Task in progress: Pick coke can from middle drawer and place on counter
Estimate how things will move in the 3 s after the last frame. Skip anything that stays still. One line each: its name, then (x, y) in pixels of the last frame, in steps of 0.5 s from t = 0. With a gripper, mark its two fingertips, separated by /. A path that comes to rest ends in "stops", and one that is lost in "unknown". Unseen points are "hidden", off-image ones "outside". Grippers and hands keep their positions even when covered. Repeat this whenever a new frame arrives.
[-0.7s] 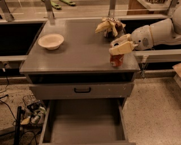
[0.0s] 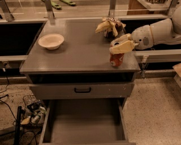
red coke can: (117, 54) (117, 50) (115, 51) (113, 53) (111, 54) stops
robot gripper: (111, 50)/(112, 43) (111, 46)/(112, 39) (109, 46)/(111, 40) (108, 47)/(109, 42) (106, 48)/(107, 43) stops

